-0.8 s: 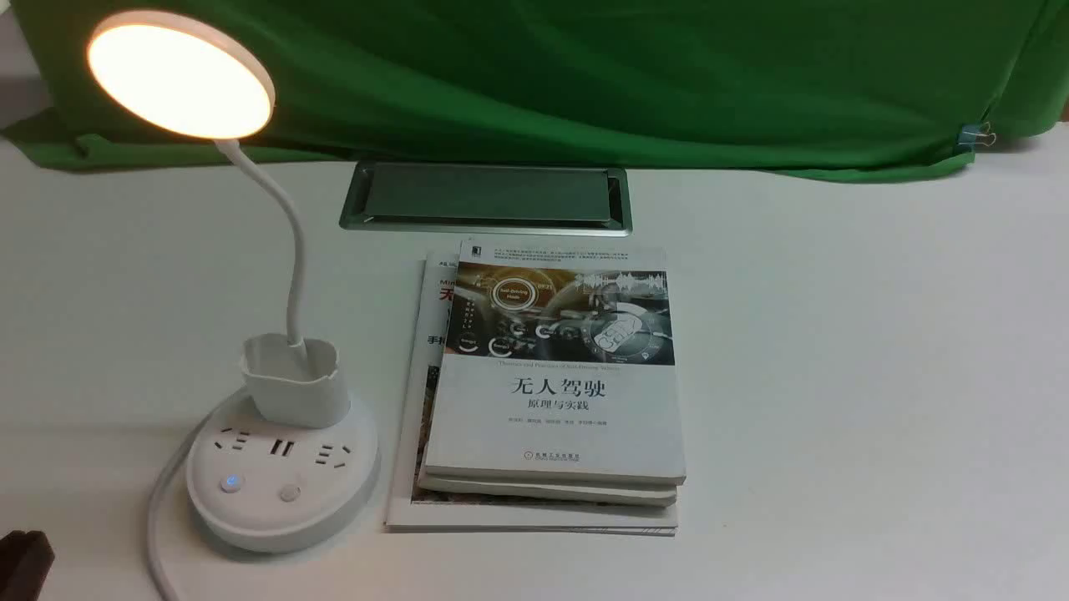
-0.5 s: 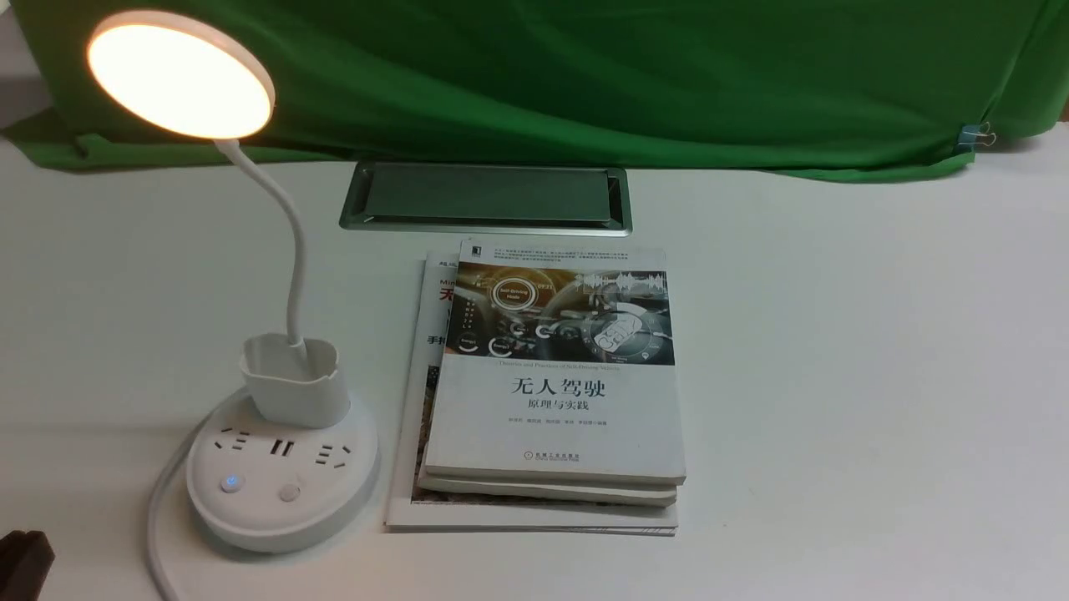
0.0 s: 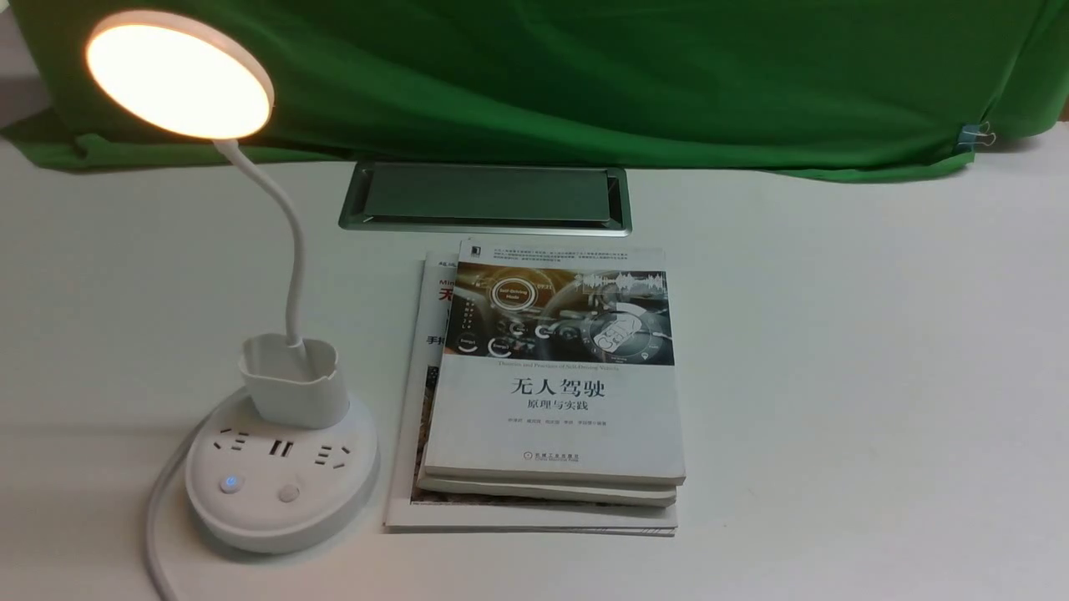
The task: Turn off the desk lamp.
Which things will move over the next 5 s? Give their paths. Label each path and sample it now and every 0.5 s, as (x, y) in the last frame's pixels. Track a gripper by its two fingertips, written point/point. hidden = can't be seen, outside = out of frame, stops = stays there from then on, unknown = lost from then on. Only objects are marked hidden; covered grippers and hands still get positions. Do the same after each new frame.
robot's left gripper: outside outside (152, 463)/(155, 463) (314, 439)/(316, 440) (310, 489)/(312, 490) (305, 491)/(308, 492) (314, 493)/(316, 494) (313, 484)/(316, 485) (321, 499)/(323, 499) (302, 472)/(305, 472) (304, 488)/(306, 489)

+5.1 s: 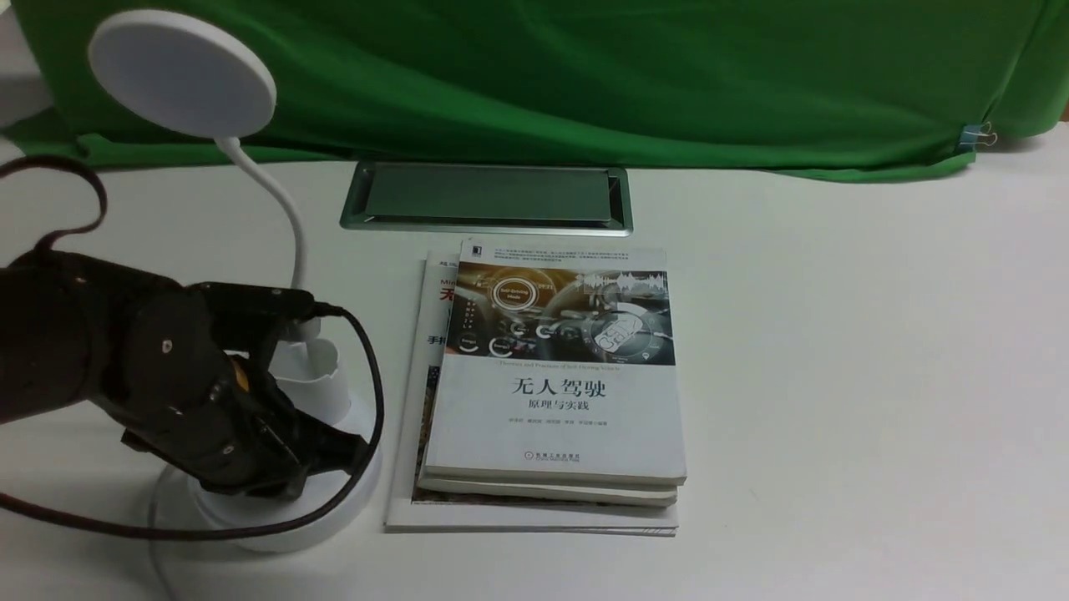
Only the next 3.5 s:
robot's left gripper: (303, 490)/(306, 490) (259, 399)/(262, 400) (60, 236)/(64, 237) outside outside stops

